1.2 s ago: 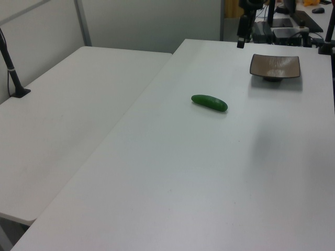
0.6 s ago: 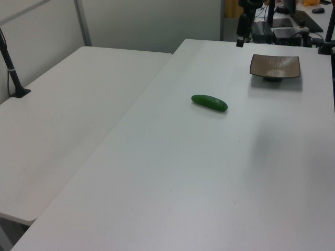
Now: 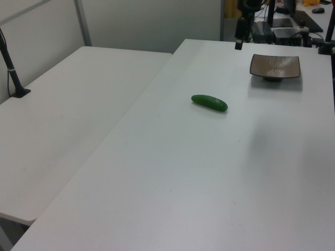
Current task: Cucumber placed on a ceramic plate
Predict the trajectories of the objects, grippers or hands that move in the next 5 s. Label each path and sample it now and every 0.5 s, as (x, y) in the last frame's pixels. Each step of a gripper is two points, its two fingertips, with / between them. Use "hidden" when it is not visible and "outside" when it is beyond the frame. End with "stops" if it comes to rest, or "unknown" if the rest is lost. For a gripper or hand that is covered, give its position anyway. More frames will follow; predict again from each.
green cucumber: (209, 102) (209, 102) (209, 102) (209, 102) (209, 102) (210, 102) (210, 100) (213, 87) (229, 57) (255, 34) (271, 33)
black robot gripper: (238, 49)/(246, 42) (220, 58)/(229, 48) (211, 76)/(220, 66) (207, 92)/(216, 82) (208, 101)/(217, 92) (208, 105)/(215, 97) (208, 104)/(213, 98) (211, 90)/(216, 85) (227, 61)/(232, 55) (254, 38)/(258, 33) (271, 35)/(274, 31)

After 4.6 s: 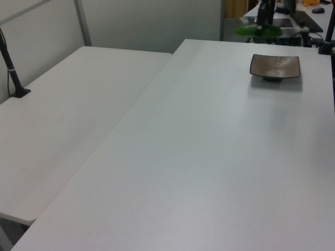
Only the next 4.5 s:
green cucumber: (259, 31) (273, 33) (284, 37) (277, 56) (276, 63) stops
black robot gripper: (258, 35)/(262, 30) (273, 36)/(276, 31) (285, 39)/(287, 35) (278, 58)/(281, 53) (278, 64)/(281, 58) (277, 57)/(281, 49) (274, 33)/(279, 25) (270, 22)/(274, 16) (259, 35)/(265, 28) (252, 45)/(258, 39)

